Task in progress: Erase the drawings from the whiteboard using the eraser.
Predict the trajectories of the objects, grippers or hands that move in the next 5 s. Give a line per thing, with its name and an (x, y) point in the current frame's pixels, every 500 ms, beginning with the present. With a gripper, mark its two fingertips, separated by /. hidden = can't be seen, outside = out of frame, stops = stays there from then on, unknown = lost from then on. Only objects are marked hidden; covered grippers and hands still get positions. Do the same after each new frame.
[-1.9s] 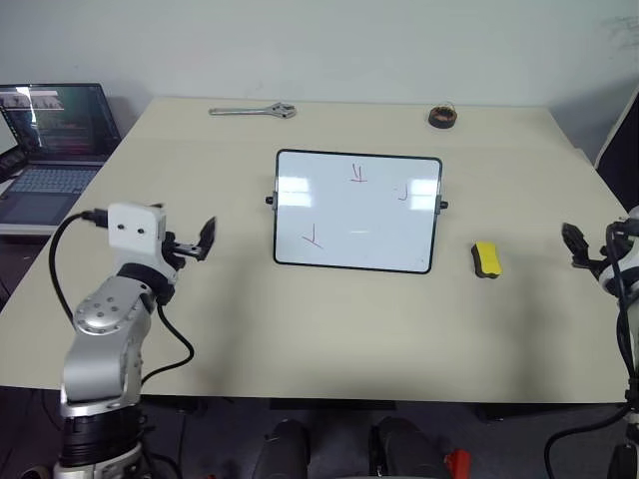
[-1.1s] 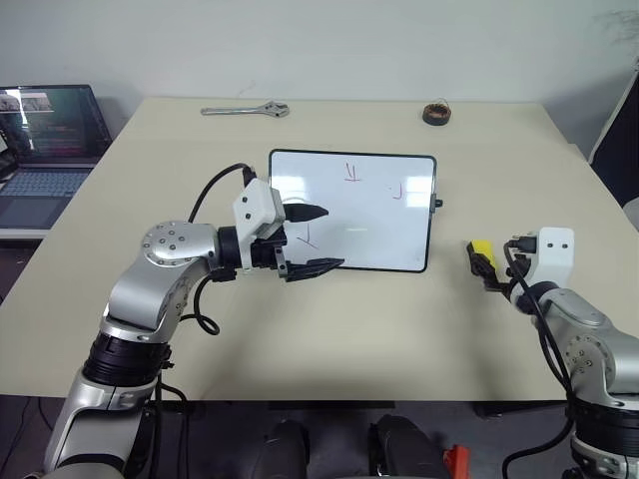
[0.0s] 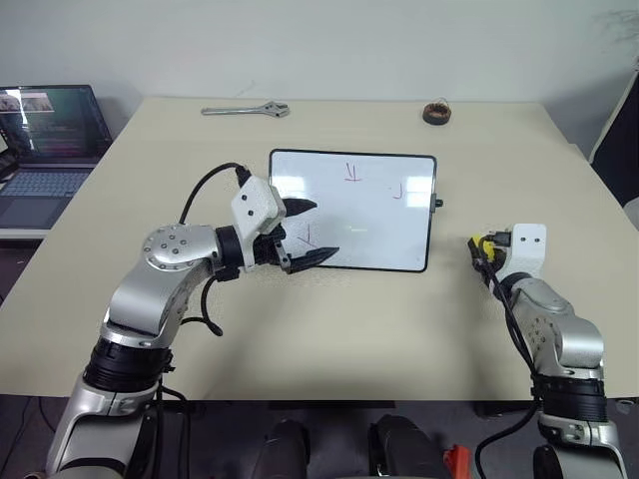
yellow and black eraser: (485, 254) (442, 214) (402, 201) (407, 194) (408, 199) (416, 229) (426, 263) (414, 245) (390, 208) (366, 172) (371, 167)
left gripper: (339, 249)/(318, 205) (331, 247)/(307, 208) (330, 252)/(307, 215) (330, 255)/(306, 216) (332, 255)/(308, 217) (332, 256)/(308, 218) (332, 258)/(308, 220) (321, 249)/(294, 215) (305, 235)/(271, 205) (290, 221)/(249, 195) (293, 223)/(253, 197)
right gripper: (470, 239)/(496, 237) (426, 208)/(451, 200) (387, 201)/(409, 189) (394, 195)/(416, 183) (395, 200)/(417, 187) (403, 231)/(424, 217) (414, 267)/(433, 252) (400, 248)/(421, 234) (377, 211)/(398, 198) (353, 175)/(374, 161) (358, 168)/(380, 157)

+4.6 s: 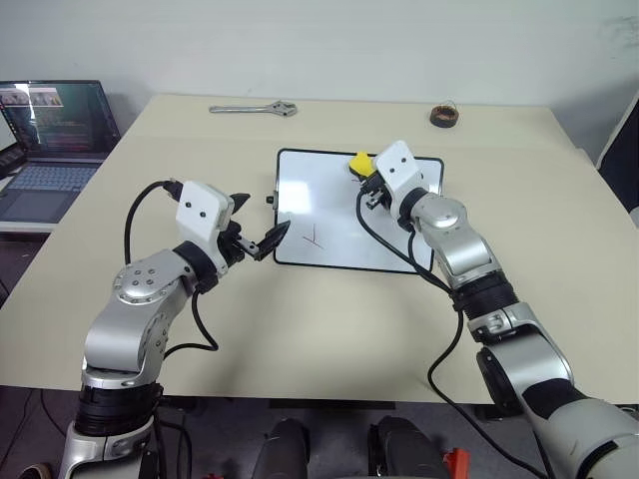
yellow and black eraser: (365, 170) (373, 166) (372, 170) (372, 171) (373, 210) (374, 249) (361, 263) (336, 259) (321, 250) (324, 253) (325, 228)
left gripper: (291, 221)/(251, 195) (293, 223)/(254, 197) (294, 225)/(255, 198) (290, 231)/(251, 205) (271, 257)/(234, 231) (252, 284)/(217, 257) (246, 293)/(211, 266) (252, 289)/(218, 262) (257, 287)/(223, 259) (262, 284)/(229, 256) (265, 284)/(233, 256)
right gripper: (352, 172)/(374, 159) (360, 167)/(382, 156) (358, 170)/(380, 160) (357, 172)/(380, 162) (357, 214)/(377, 200) (357, 255)/(375, 238) (347, 272)/(360, 251) (328, 268)/(334, 247) (314, 259)/(317, 240) (317, 262)/(319, 243) (318, 236)/(324, 217)

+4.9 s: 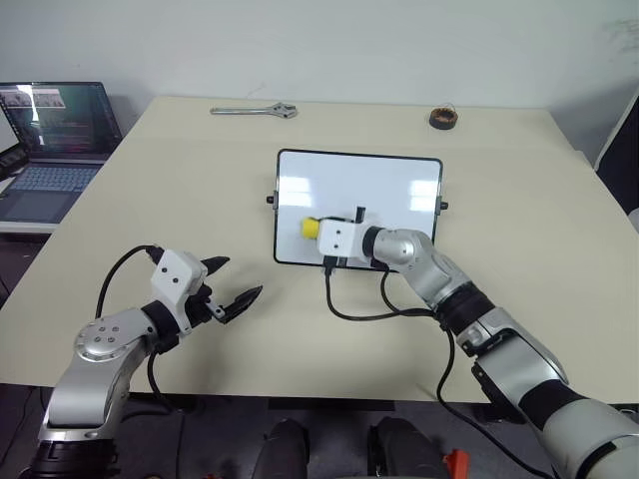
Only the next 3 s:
yellow and black eraser: (319, 230) (345, 224) (370, 219) (430, 208) (485, 257) (490, 257) (501, 264)
left gripper: (263, 285)/(230, 258) (277, 276)/(245, 247) (291, 268)/(260, 235) (332, 244)/(306, 206) (423, 263)/(411, 215) (425, 275)/(413, 229) (271, 250)/(229, 237)
right gripper: (313, 237)/(318, 219) (337, 232)/(346, 213) (362, 227)/(373, 207) (417, 213)/(437, 197) (468, 249)/(496, 244) (470, 242)/(511, 238) (457, 249)/(502, 242)

